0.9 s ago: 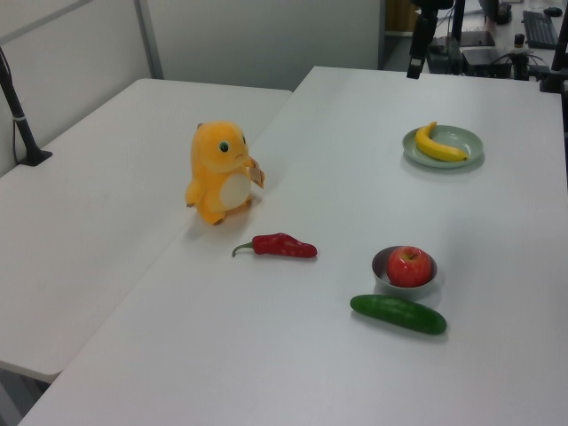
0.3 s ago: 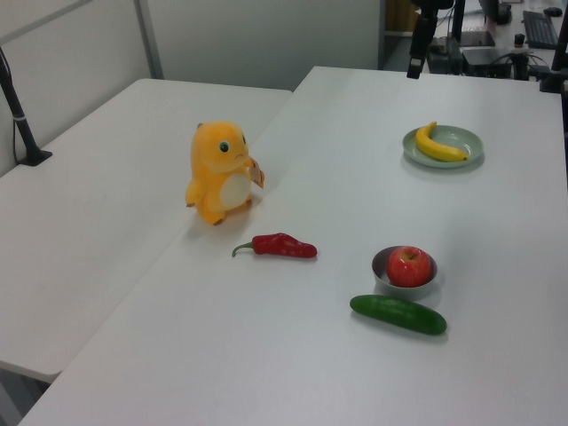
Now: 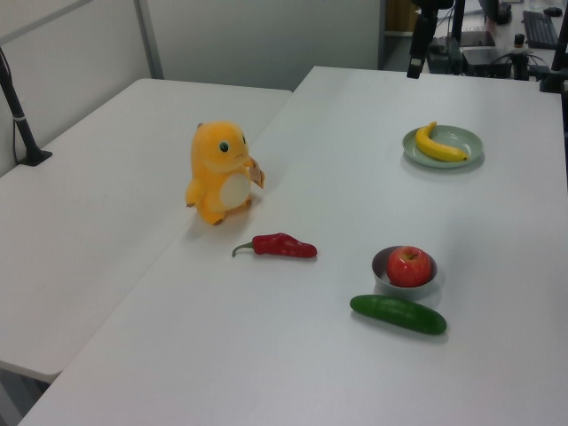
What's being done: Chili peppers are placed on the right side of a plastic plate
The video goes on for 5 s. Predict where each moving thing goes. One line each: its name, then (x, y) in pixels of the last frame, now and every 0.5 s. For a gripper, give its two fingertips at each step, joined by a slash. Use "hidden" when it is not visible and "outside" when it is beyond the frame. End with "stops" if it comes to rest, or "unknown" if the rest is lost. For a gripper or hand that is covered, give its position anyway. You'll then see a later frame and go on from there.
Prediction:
red chili pepper: (280, 246) (280, 246) (280, 246) (280, 246) (280, 246) (280, 246) (280, 246) (280, 246) (280, 244) (276, 228) (291, 168)
gripper: (417, 64)/(411, 78) (418, 63)/(412, 77) (395, 75)/(388, 89) (349, 108)/(338, 123) (317, 156)/(302, 173) (305, 193)/(289, 212) (298, 219)/(281, 240) (295, 228)/(280, 248) (289, 235)/(283, 244) (286, 227)/(281, 235) (300, 162)/(293, 169)

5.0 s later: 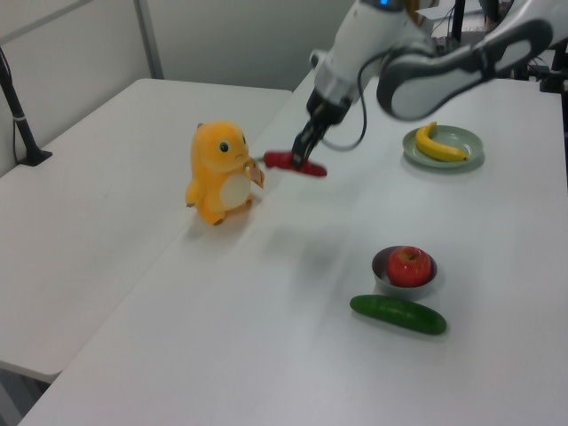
red chili pepper: (292, 163) (331, 92) (384, 65) (420, 79) (435, 95) (441, 108) (441, 117) stops
gripper: (302, 156)/(296, 163) (340, 86)/(332, 91) (391, 61)/(386, 66) (429, 75)/(426, 79) (442, 90)/(439, 94) (450, 103)/(447, 108) (451, 105)/(445, 114) (449, 85)/(440, 96) (449, 38)/(432, 43) (457, 8)/(436, 5) (470, 6)/(446, 5)

